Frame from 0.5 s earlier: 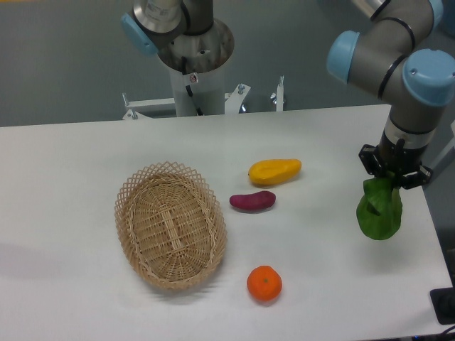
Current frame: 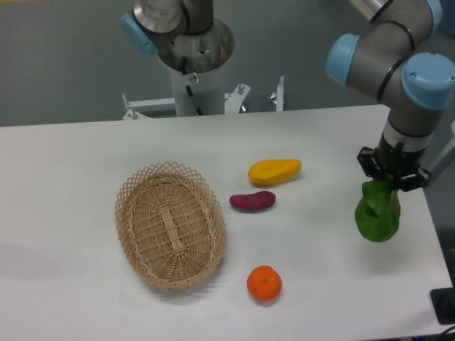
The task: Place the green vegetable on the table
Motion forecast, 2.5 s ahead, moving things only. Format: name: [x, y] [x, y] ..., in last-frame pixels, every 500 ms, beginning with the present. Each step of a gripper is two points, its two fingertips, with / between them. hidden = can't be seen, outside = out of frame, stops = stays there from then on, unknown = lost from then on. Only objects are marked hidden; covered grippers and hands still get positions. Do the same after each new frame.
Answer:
green leafy vegetable: [378, 207] [370, 222] [333, 224] [306, 209] [299, 206] [292, 204]
gripper: [385, 189]/[382, 188] [375, 201]/[373, 200] [343, 209]/[341, 208] [313, 191]/[296, 182] [332, 196]/[298, 179] [365, 203]/[326, 187]

